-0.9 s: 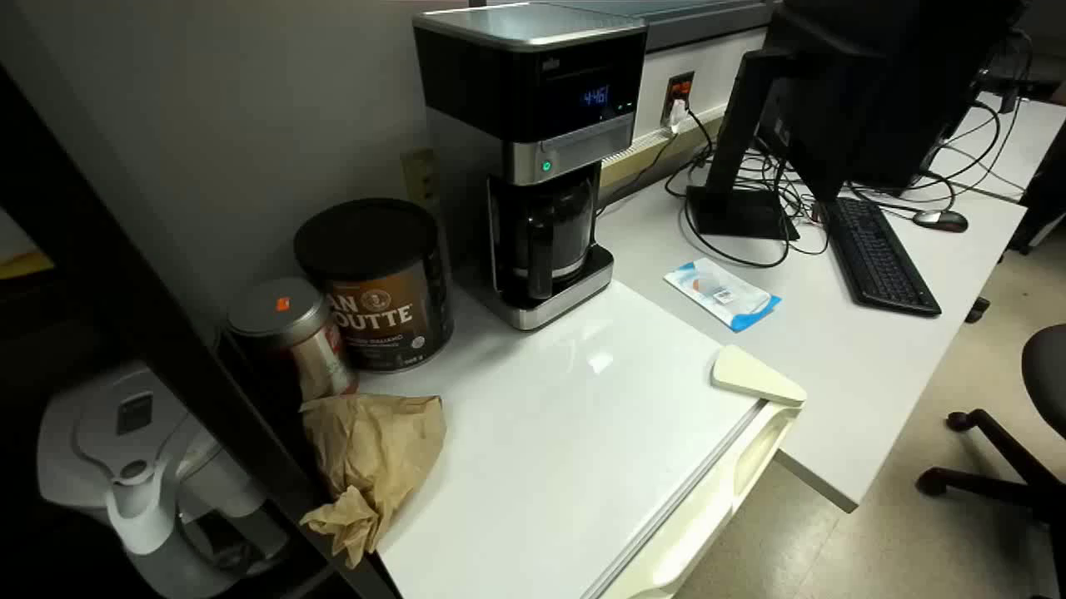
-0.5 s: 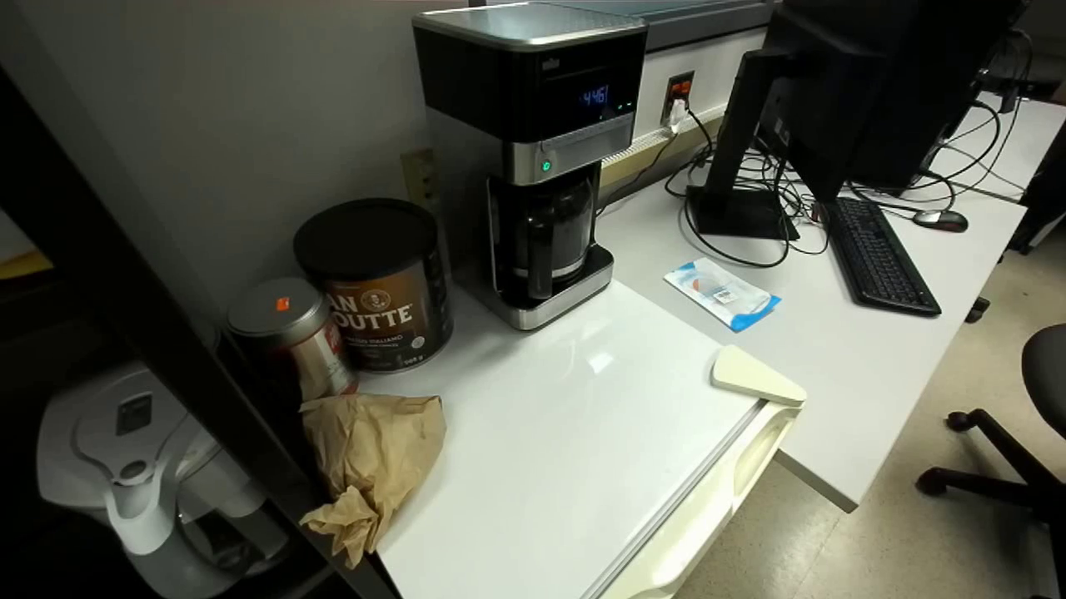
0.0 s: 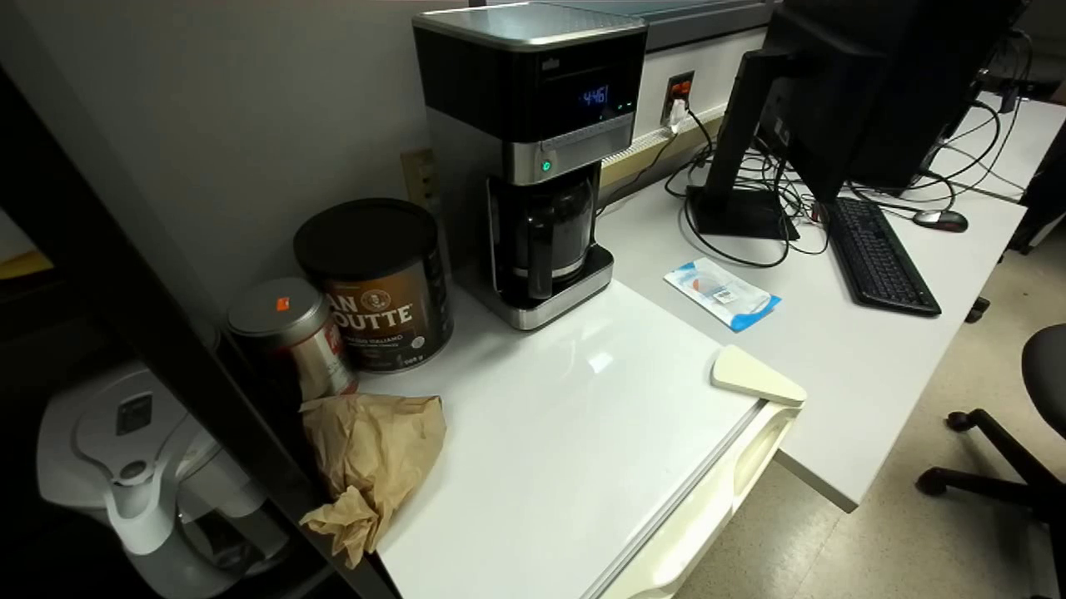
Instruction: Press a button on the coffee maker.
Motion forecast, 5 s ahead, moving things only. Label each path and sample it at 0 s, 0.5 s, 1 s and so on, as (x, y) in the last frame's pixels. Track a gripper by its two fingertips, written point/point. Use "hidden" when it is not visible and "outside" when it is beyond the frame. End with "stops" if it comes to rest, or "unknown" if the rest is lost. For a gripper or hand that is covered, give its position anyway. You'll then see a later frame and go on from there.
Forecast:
gripper: outside outside outside outside outside (1062, 47)/(1056, 92) (982, 46)/(970, 93) (906, 52)/(890, 104) (831, 79)/(821, 109) (776, 94)/(775, 95) (727, 95)/(726, 96)

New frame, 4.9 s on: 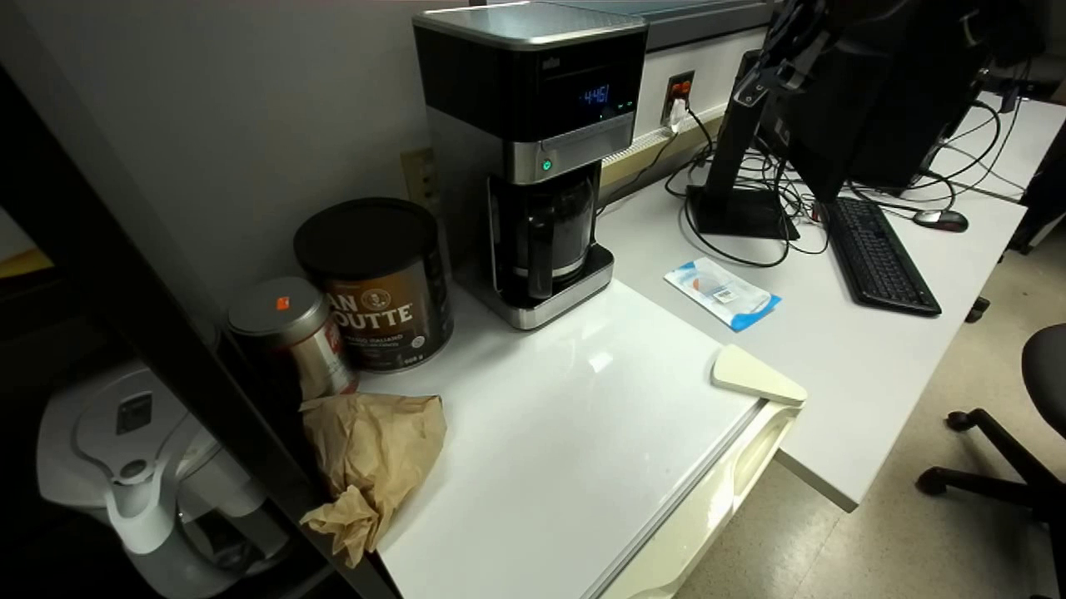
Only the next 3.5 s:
gripper: (741, 95)/(741, 96) (690, 99)/(690, 100) (653, 114)/(653, 115) (630, 121)/(629, 122) (623, 126)/(623, 127) (623, 122)/(623, 123) (640, 110)/(640, 111) (673, 116)/(672, 117)

